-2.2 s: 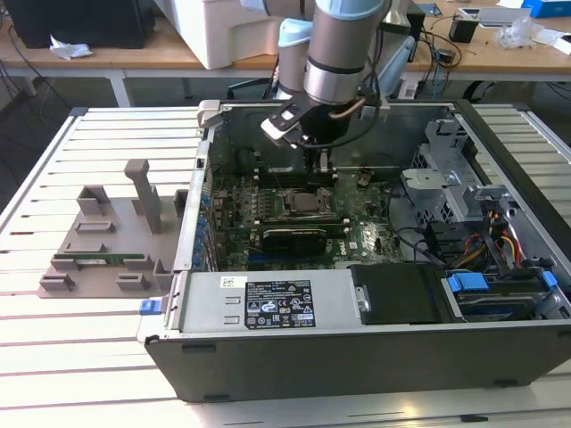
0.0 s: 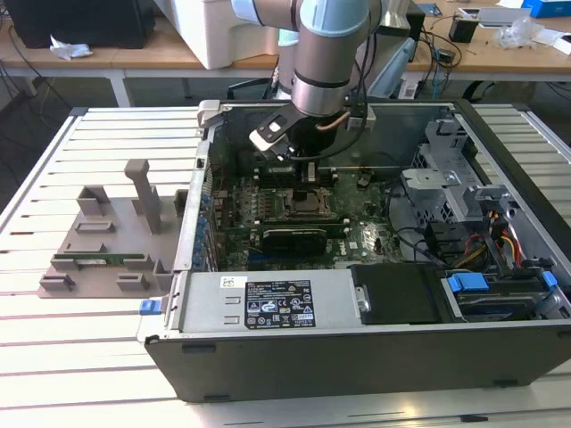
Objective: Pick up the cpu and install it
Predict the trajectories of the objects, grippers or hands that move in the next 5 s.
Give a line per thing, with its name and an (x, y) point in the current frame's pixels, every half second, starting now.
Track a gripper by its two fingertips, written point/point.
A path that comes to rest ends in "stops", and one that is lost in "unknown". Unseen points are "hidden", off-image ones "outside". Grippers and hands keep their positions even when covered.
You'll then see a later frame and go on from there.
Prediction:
gripper: (298, 198)/(298, 198) (309, 197)/(309, 197) (312, 194)/(312, 194) (300, 194)/(300, 194) (287, 195)/(287, 195) (284, 197)/(284, 197) stops

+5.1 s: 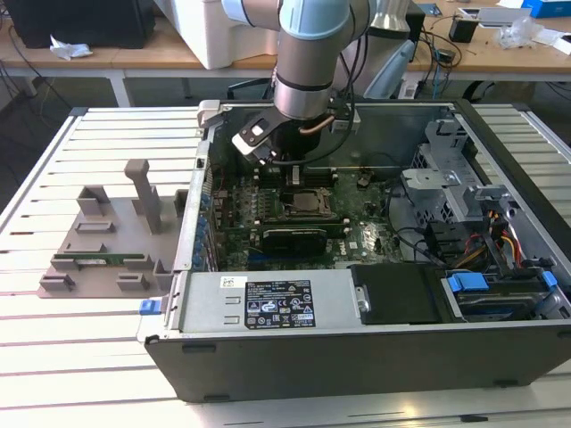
gripper: (285, 200)/(285, 200) (285, 201)/(285, 201) (286, 198)/(286, 198) (286, 199)/(286, 199) (285, 201)/(285, 201) (287, 202)/(287, 201) (293, 201)/(293, 200) (307, 199)/(307, 199) (313, 195)/(313, 194) (307, 191)/(306, 191) (294, 193)/(294, 193)

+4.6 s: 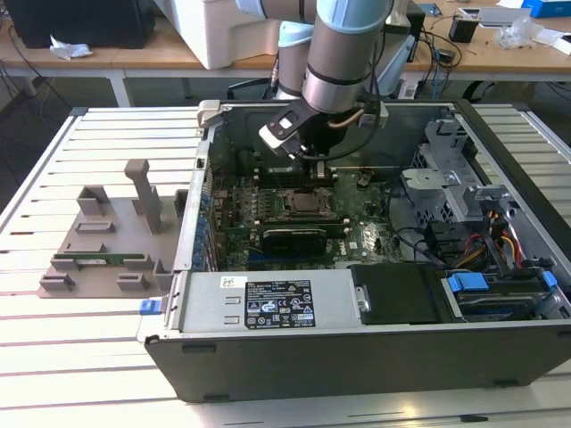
metal CPU socket lever: (285, 207) (285, 207) (285, 207) (285, 207) (289, 206) (294, 205) (299, 206) (298, 207) (293, 207) (288, 207) (287, 207)
gripper: (304, 191)/(304, 191) (292, 193)/(292, 193) (283, 197)/(283, 197) (283, 198)/(283, 198) (286, 198)/(286, 198) (294, 195)/(294, 195) (304, 198)/(304, 198) (309, 193)/(309, 192) (311, 178)/(311, 178) (313, 162)/(312, 162) (313, 162)/(312, 161)

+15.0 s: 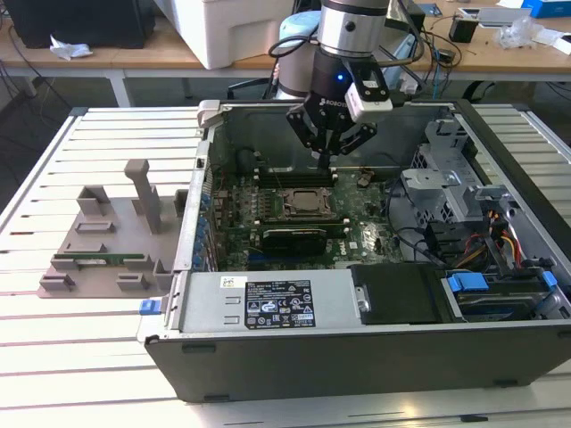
gripper: (321, 174)/(321, 174) (322, 174)/(322, 174) (323, 174)/(322, 174) (323, 172)/(322, 172) (321, 166)/(321, 166) (321, 166)/(321, 166) (318, 166)/(318, 166) (306, 167)/(305, 167) (299, 167)/(299, 167) (292, 167)/(291, 167) (285, 167)/(284, 167)

